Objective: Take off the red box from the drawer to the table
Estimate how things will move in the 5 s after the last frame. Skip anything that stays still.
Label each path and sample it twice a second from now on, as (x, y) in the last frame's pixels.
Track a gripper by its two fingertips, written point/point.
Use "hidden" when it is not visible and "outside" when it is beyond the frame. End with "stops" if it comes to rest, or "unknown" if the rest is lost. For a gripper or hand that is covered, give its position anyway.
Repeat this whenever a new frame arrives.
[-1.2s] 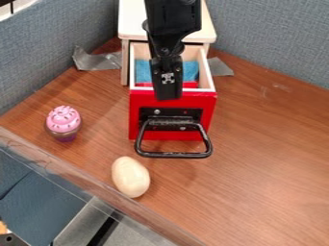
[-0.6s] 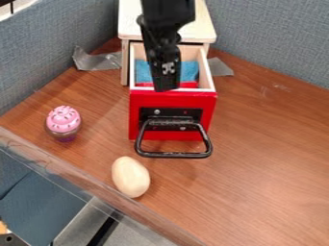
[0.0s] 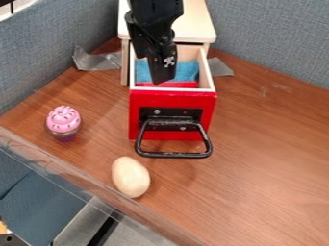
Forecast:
red rectangular block: (167, 87) (167, 87) (167, 87) (167, 87) (167, 87) (167, 87) (167, 87) (168, 77) (172, 61) (178, 43) (191, 55)
black robot gripper: (163, 82)/(143, 57) (169, 84)/(147, 61) (176, 81)/(155, 61) (176, 84)/(155, 64) (171, 89)/(151, 69) (170, 93)/(151, 76) (168, 94)/(154, 83) (170, 80)/(160, 71) (177, 59)/(167, 50) (184, 42)/(173, 33) (196, 55)/(185, 45)

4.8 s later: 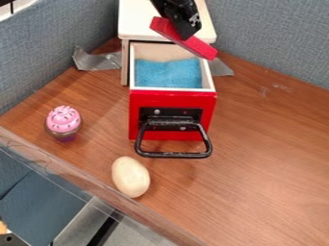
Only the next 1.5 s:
red rectangular block: (184, 39) (199, 80) (202, 120) (204, 160)
black robot gripper: (189, 39)/(178, 29) (204, 81)/(193, 69) (206, 123)/(196, 110) (209, 166)/(199, 151)

